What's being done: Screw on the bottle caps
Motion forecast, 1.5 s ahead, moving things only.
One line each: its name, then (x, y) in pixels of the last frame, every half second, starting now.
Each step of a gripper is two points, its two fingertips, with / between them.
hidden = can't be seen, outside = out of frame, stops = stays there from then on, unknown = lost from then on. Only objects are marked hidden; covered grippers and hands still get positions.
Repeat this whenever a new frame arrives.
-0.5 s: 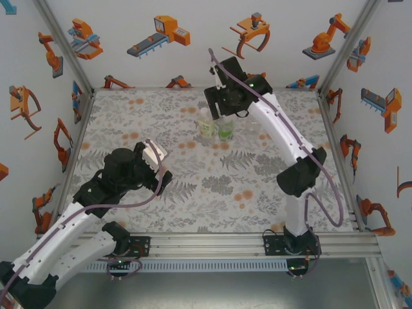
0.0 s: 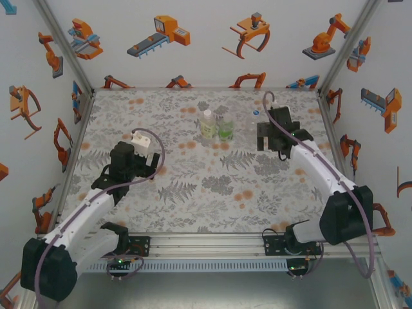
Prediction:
robot's left gripper: (134, 148)/(156, 156) (128, 152)/(149, 155) (123, 144)/(144, 145) (122, 145)/(142, 144)
robot's right gripper: (263, 135)/(288, 135) (277, 153)/(299, 154) (280, 147)/(302, 150) (281, 145)/(302, 149)

